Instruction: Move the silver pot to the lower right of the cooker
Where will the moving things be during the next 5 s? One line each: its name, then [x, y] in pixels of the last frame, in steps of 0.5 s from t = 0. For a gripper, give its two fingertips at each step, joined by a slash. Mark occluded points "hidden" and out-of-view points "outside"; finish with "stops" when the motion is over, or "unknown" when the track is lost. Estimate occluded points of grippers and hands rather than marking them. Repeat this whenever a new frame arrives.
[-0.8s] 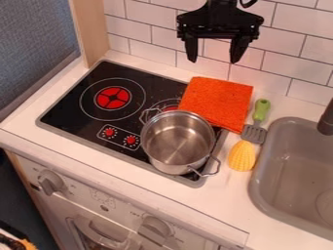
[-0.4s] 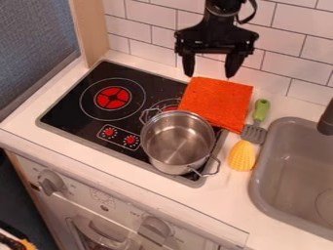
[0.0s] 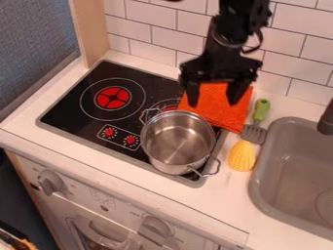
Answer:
silver pot: [178, 142] [178, 142] [178, 142] [178, 142] [177, 143] [175, 142] [158, 123] [132, 84] [117, 60] [112, 62] [108, 64]
black robot gripper: [193, 107]/[232, 104] [195, 129]/[232, 124] [190, 138]/[225, 134] [191, 143]/[219, 140] [198, 147]/[215, 144] [202, 148]/[210, 145] [188, 127]/[195, 126] [165, 89]/[172, 90] [147, 69]/[153, 71] [139, 72]/[144, 74] [130, 75]/[135, 77]

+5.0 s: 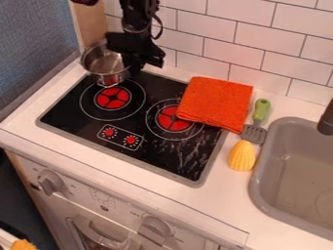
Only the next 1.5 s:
black robot gripper: [130, 75]/[135, 77] [127, 73]/[138, 78] [120, 71]/[148, 82] [123, 48]/[154, 57]

